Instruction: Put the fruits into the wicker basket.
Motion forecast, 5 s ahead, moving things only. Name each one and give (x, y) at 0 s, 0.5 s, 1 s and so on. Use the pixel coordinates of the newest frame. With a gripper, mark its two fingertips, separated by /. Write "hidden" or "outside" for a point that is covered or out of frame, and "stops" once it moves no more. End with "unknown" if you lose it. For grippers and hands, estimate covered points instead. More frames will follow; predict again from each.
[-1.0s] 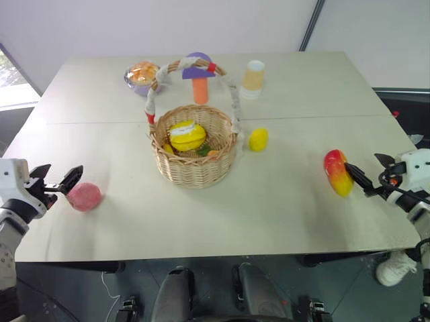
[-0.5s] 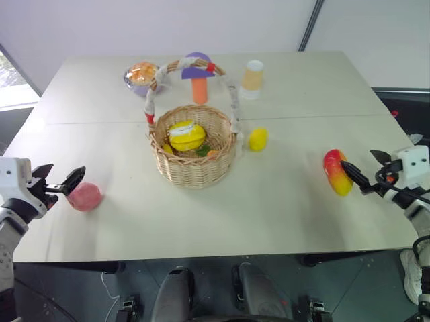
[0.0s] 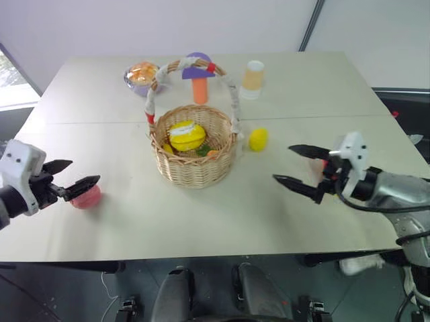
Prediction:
pink peach: (84, 197) (83, 192) (82, 175) (177, 121) (187, 150) (192, 150) (192, 150) (187, 151) (190, 152) (199, 150) (186, 152)
yellow lemon: (259, 140) (259, 140) (259, 140) (259, 140) (259, 140) (263, 140) (265, 137) (273, 156) (196, 128) (217, 136) (209, 135)
left gripper: (100, 176)/(73, 161) (99, 198)/(79, 178) (98, 183)/(76, 167) (191, 133)/(171, 114) (207, 142)/(188, 117) (208, 154)/(189, 129) (209, 154)/(190, 129) (169, 150)/(150, 126) (170, 162)/(150, 138) (214, 170)/(197, 141) (260, 196)/(248, 159)
right gripper: (272, 175)/(288, 148) (233, 213)/(239, 176) (230, 214)/(236, 176) (236, 193)/(247, 159) (249, 146)/(271, 127) (251, 132)/(273, 127) (253, 135)/(274, 129) (258, 165)/(272, 143) (180, 136)/(200, 119) (269, 157)/(292, 134) (318, 172)/(345, 164)

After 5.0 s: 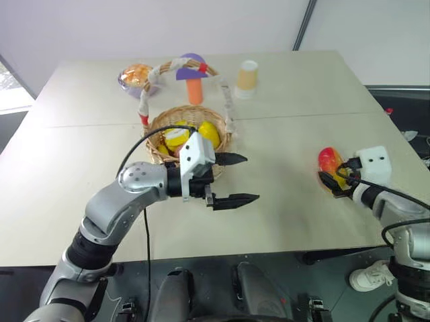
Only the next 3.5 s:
pink peach: (186, 152) (187, 150) (185, 152) (187, 152) (187, 151) (210, 146) (265, 134) (320, 123)
yellow lemon: (209, 135) (208, 134) (208, 134) (208, 135) (207, 135) (228, 132) (283, 126) (337, 120)
red-yellow mango: (333, 170) (327, 154) (196, 138) (180, 135) (176, 141) (196, 138) (249, 126) (303, 114)
wicker basket: (189, 134) (187, 134) (186, 134) (186, 134) (185, 134) (209, 130) (269, 120) (329, 109)
left gripper: (260, 196)/(248, 159) (238, 184)/(224, 150) (165, 170)/(146, 146) (173, 168)/(155, 144) (185, 163)/(167, 138) (193, 161)/(175, 136) (198, 161)/(180, 137) (203, 162)/(185, 137)
right gripper: (318, 172)/(345, 164) (314, 160)/(337, 151) (190, 152)/(205, 129) (191, 136)/(208, 116) (206, 126)/(228, 110) (239, 116)/(257, 108) (300, 112)/(318, 107) (361, 107)/(378, 106)

